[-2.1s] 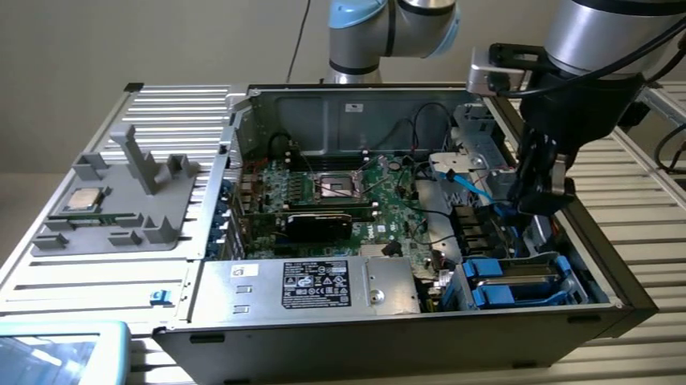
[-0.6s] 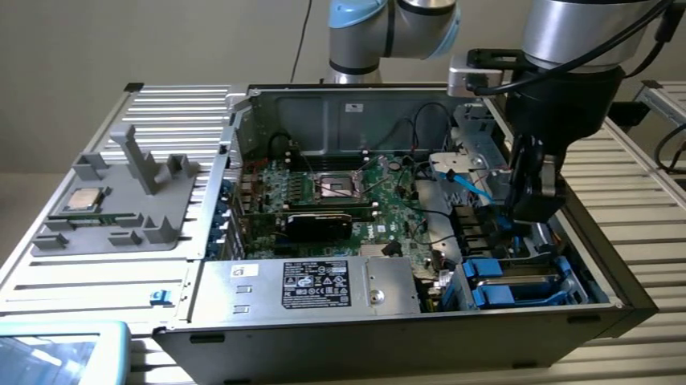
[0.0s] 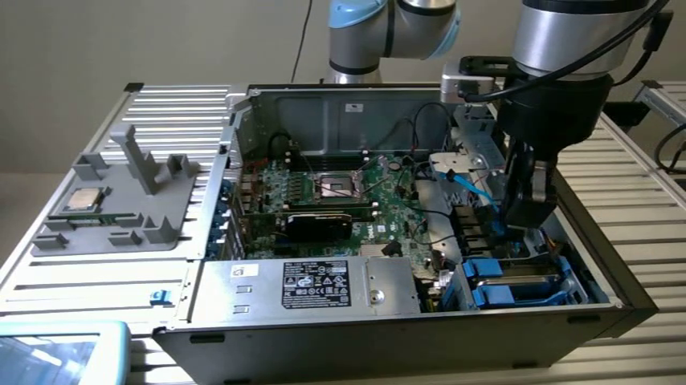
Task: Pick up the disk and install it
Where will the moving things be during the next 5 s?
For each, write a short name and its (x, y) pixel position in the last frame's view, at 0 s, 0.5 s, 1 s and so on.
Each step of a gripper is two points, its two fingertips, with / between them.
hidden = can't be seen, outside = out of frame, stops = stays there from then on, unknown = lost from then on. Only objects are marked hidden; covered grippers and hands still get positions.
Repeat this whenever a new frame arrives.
gripper: (510, 219)/(511, 236) (509, 221)/(510, 237) (509, 215)/(510, 238) (513, 206)/(515, 231) (520, 196)/(522, 221) (532, 183)/(535, 208) (542, 176)/(547, 203) (543, 177)/(547, 203) (543, 177)/(547, 203) (543, 177)/(547, 203) (544, 183)/(549, 210)

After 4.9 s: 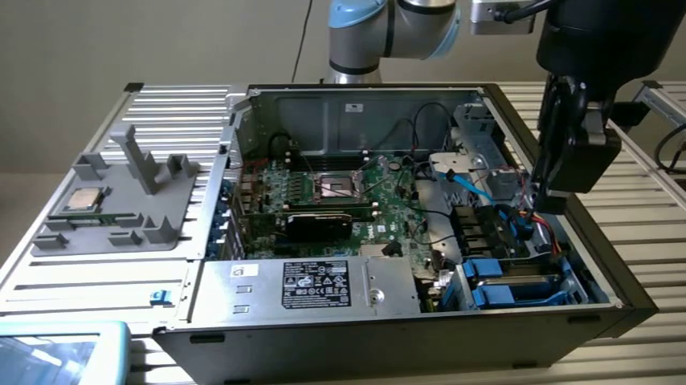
gripper: (544, 182)/(548, 209) (541, 185)/(546, 213) (536, 185)/(541, 213) (533, 188)/(539, 216) (532, 191)/(538, 220) (534, 200)/(540, 227) (534, 211)/(540, 235) (533, 219)/(539, 244) (532, 228)/(538, 254) (533, 232)/(540, 258) (539, 231)/(548, 258)

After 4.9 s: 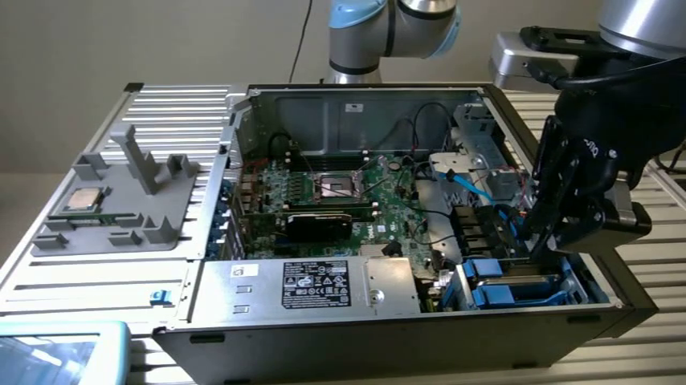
gripper: (537, 232)/(546, 258) (544, 231)/(555, 257) (550, 231)/(564, 257) (551, 230)/(566, 257) (550, 230)/(568, 257) (550, 229)/(570, 255) (549, 229)/(572, 255) (546, 232)/(570, 257) stops

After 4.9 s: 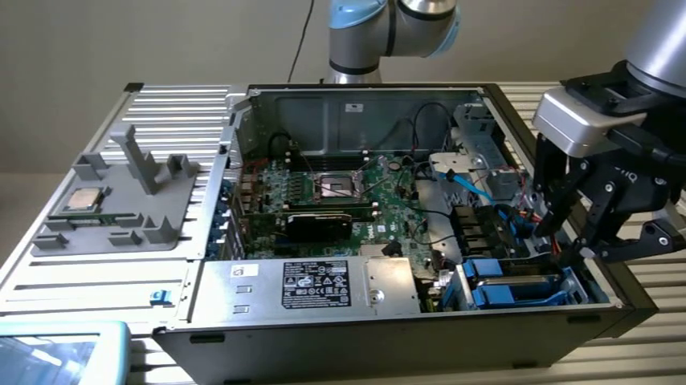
gripper: (548, 234)/(571, 260) (548, 237)/(570, 263) (546, 238)/(568, 264) (547, 241)/(569, 267) (544, 239)/(565, 265) (543, 240)/(564, 267) (543, 243)/(564, 270) (540, 245)/(563, 271) (537, 248)/(561, 273) stops

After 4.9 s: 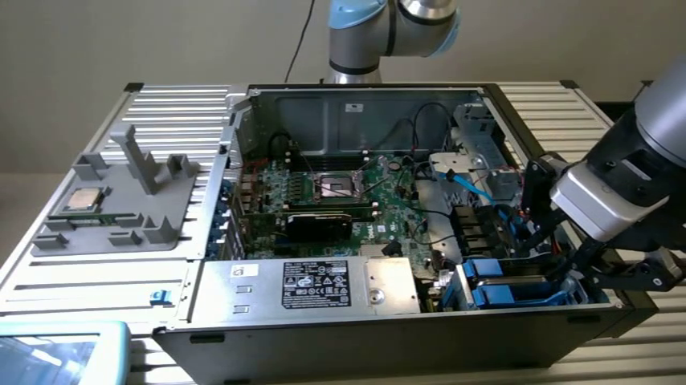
gripper: (533, 247)/(557, 272) (530, 247)/(554, 272) (530, 247)/(553, 271) (530, 247)/(554, 271) (530, 246)/(554, 270) (535, 252)/(547, 264) (539, 256)/(543, 261) (539, 256)/(544, 261) (544, 254)/(549, 259) (548, 253)/(554, 259) (550, 253)/(556, 258)

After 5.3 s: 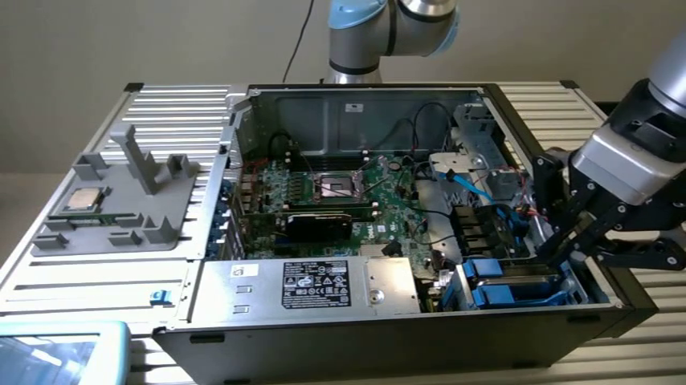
gripper: (550, 253)/(556, 258) (549, 252)/(555, 257) (550, 252)/(556, 257) (549, 250)/(555, 255) (548, 249)/(555, 253) (549, 249)/(555, 254) (544, 249)/(550, 254) (543, 248)/(549, 253) (541, 246)/(547, 250) stops

